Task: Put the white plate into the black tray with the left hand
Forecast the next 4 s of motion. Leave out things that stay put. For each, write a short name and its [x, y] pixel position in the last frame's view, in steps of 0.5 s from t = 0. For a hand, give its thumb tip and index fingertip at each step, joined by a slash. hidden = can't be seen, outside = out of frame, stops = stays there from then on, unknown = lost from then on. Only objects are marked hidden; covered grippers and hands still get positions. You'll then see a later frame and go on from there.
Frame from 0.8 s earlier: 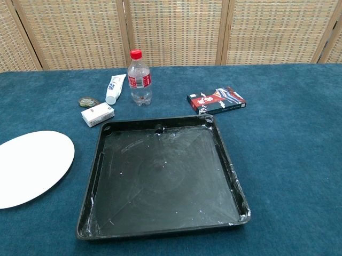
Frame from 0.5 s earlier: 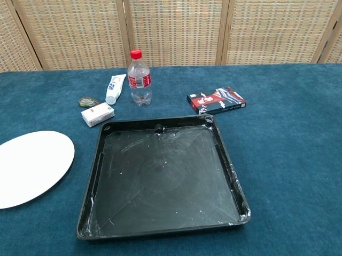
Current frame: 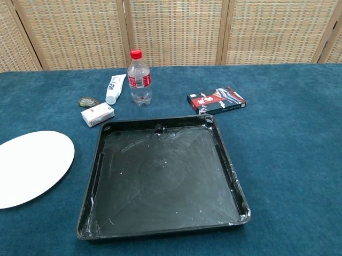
white plate: [25, 169] [25, 169] [25, 169] [25, 163] [35, 130] [72, 92] [154, 145] [172, 166] [174, 168]
five-fingered robot hand: outside outside [0, 202]/[5, 177] [0, 190]/[7, 177] [8, 153]/[7, 143] [42, 110]/[40, 102] [125, 166]/[133, 145] [137, 195]/[165, 123] [99, 170]/[131, 98]

